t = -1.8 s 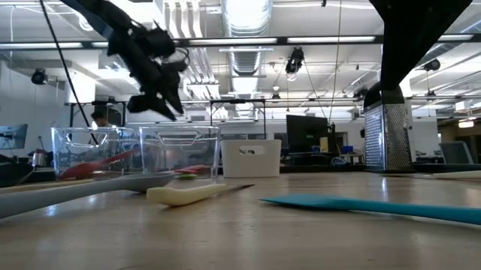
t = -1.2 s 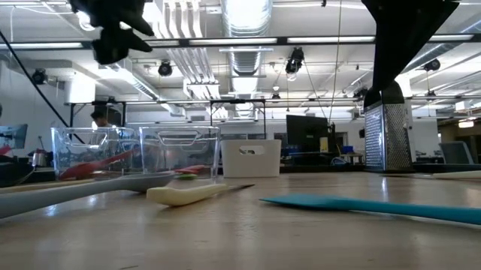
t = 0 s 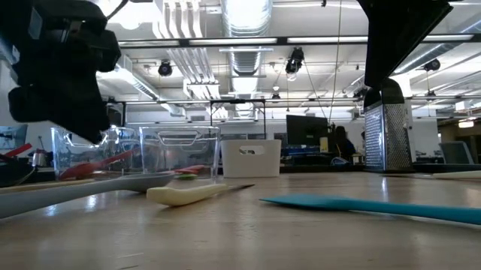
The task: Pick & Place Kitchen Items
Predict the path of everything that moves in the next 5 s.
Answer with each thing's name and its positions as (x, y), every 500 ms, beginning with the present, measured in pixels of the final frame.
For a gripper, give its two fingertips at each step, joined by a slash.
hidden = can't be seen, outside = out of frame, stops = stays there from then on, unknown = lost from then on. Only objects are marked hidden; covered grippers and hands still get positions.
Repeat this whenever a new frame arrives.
gray serving spoon: (84, 190) (84, 190) (84, 190) (84, 190) (84, 190) (84, 190) (81, 189) (74, 195) (133, 83) (161, 31) (155, 62)
robot's left gripper: (97, 137)/(105, 126) (88, 169)/(95, 158) (21, 127)/outside (100, 117)/(66, 127) (97, 164)/(68, 170) (99, 177)/(70, 183) (93, 221)/(70, 223) (96, 216)/(87, 217) (150, 62)/(141, 63) outside (161, 60)/(162, 59)
robot's right gripper: (371, 86)/(376, 83) (371, 86)/(376, 83) (369, 87)/(374, 83) (368, 87)/(373, 84) (372, 89)/(377, 85) (372, 88)/(377, 85) (372, 88)/(377, 84) (369, 88)/(373, 85) (368, 88)/(373, 85) (363, 87)/(368, 84) (360, 86)/(365, 83)

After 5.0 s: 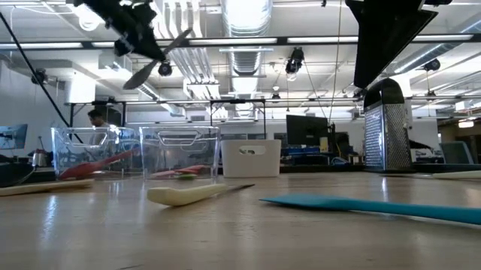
gray serving spoon: (155, 62) (146, 98) (126, 124) (117, 133) (107, 142) (101, 148) (98, 151) (95, 154) stops
robot's left gripper: (161, 60)/(162, 59) (153, 96)/(154, 95) (133, 121)/(135, 121) (127, 133)/(128, 132) (122, 138)/(124, 137) (120, 139)/(122, 139) (118, 140)/(123, 138) (117, 137)/(125, 134) (125, 107)/(133, 103) (135, 47)/(140, 38) outside
robot's right gripper: (360, 86)/(365, 83) (362, 85)/(367, 82) (363, 85)/(367, 82) (362, 85)/(367, 83) (361, 86)/(366, 83) (360, 85)/(364, 83) (359, 86)/(364, 83) (358, 86)/(363, 83) (358, 86)/(363, 84) (356, 87)/(362, 84) (349, 90)/(355, 87)

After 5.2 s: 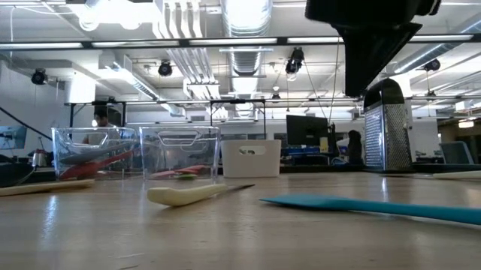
robot's left gripper: outside (139, 19)/(134, 7) (149, 61)/(148, 55) (151, 67)/(150, 62) (151, 71)/(150, 68) stops
robot's right gripper: (352, 96)/(358, 91) (368, 101)/(373, 95) (385, 84)/(390, 81) (425, 93)/(431, 92) (473, 110)/(479, 109) outside outside outside outside outside (467, 189)/(479, 187)

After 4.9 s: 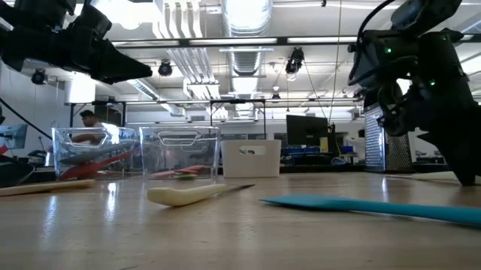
knife with cream handle: (439, 177) (434, 177) (428, 178) (427, 178) (425, 178) (422, 178) (417, 178) (416, 176) (413, 157) (367, 101) (328, 58)
robot's left gripper: (151, 73)/(149, 70) (151, 73)/(149, 70) (151, 74)/(149, 71) (151, 74)/(149, 71) (151, 74)/(149, 71) (150, 74)/(149, 71) (150, 74)/(149, 70) (154, 71)/(151, 66) (185, 77)/(183, 73) (233, 72)/(234, 61) (266, 49)/(267, 34)
robot's right gripper: (471, 187)/(479, 185) (445, 189)/(464, 188) (426, 188)/(450, 188) (416, 188)/(443, 189) (407, 189)/(434, 191) (420, 192)/(437, 192) (433, 194)/(442, 193) (435, 189)/(442, 189) (433, 170)/(439, 169) (389, 121)/(394, 121) (325, 55)/(329, 57)

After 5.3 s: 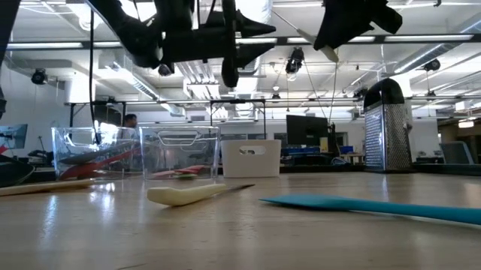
knife with cream handle: (309, 38) (304, 35) (300, 33) (299, 38) (298, 43) (298, 48) (302, 50) (300, 56) (289, 60) (265, 60) (253, 38)
robot's left gripper: (271, 45)/(272, 30) (274, 27)/(275, 12) (277, 23)/(279, 9) (282, 34)/(285, 23) (285, 23)/(285, 23) (285, 31)/(286, 25) (284, 32)/(284, 31) (285, 32)/(285, 32) (282, 26)/(282, 26) (269, 37)/(269, 37) (260, 24)/(260, 25)
robot's right gripper: (317, 50)/(322, 52) (315, 48)/(319, 50) (309, 46)/(313, 48) (307, 57)/(311, 59) (309, 62)/(313, 63) (315, 64)/(319, 65) (319, 67)/(323, 67) (321, 67)/(321, 67) (339, 33)/(339, 33) (348, 36)/(348, 36) outside

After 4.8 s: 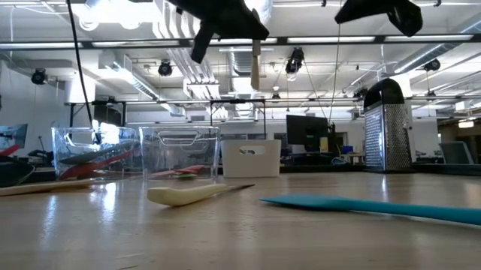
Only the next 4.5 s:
knife with cream handle: (256, 51) (250, 19) hidden hidden hidden hidden hidden (263, 30) (270, 41) (272, 48)
robot's left gripper: (263, 35)/(263, 35) (254, 6)/(254, 6) outside outside outside outside outside outside outside outside
robot's right gripper: (336, 22)/(336, 22) outside outside outside outside outside outside outside (257, 15)/(258, 17) (261, 29)/(262, 31)

